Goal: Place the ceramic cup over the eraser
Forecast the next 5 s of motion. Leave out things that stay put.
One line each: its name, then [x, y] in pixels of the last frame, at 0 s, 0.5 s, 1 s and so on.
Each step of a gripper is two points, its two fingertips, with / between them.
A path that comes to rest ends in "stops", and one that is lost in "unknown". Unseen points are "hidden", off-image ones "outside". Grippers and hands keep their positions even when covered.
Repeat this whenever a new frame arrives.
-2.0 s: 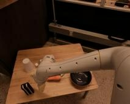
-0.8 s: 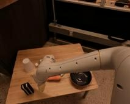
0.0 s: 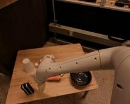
robot's right gripper: [39, 91]/[30, 76] [39, 91]/[30, 76] [39, 90]/[30, 76] [41, 80]/[33, 67] [45, 68]/[39, 57] [44, 60]/[38, 50] [39, 60]/[31, 51] [35, 60]/[27, 51] [32, 62]/[22, 54] [32, 63]/[21, 56] [31, 65]/[21, 58]

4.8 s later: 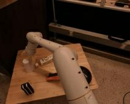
white cup: [28, 65] [28, 65] [28, 65] [29, 65] [30, 64] [31, 63] [31, 63] [30, 65] [31, 68] [32, 67] [32, 67]
robot's right gripper: [32, 64]/[21, 57] [30, 65]/[21, 59] [27, 64]/[23, 62] [28, 64]/[24, 61] [29, 62]/[24, 59] [29, 62]/[24, 59] [29, 61]/[23, 58] [28, 63]/[22, 61] [30, 66]/[23, 64] [32, 66]/[25, 63] [32, 66]/[25, 63]

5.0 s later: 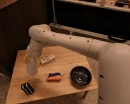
white cup: [32, 67] [30, 71] [28, 74] [26, 77] [23, 80] [24, 82] [24, 83] [25, 84] [25, 85] [26, 86] [26, 86]
robot's right gripper: [32, 66]/[25, 63] [30, 69]/[23, 67] [29, 72]/[22, 70] [27, 75]/[19, 73] [24, 78]/[15, 77] [24, 80]/[15, 78] [24, 80]/[16, 79] [24, 82]/[16, 81] [25, 83]/[17, 82] stops

